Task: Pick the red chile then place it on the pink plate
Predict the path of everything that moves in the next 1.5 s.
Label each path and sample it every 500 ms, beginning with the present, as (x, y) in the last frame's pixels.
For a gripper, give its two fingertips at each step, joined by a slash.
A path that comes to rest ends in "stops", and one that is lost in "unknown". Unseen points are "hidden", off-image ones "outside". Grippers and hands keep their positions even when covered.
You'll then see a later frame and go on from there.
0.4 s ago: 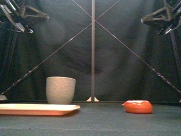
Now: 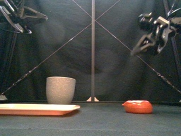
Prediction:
robot's right gripper: (138, 44)/(137, 44) (130, 69)/(131, 72) (127, 81)/(131, 84) (126, 88)/(131, 90)

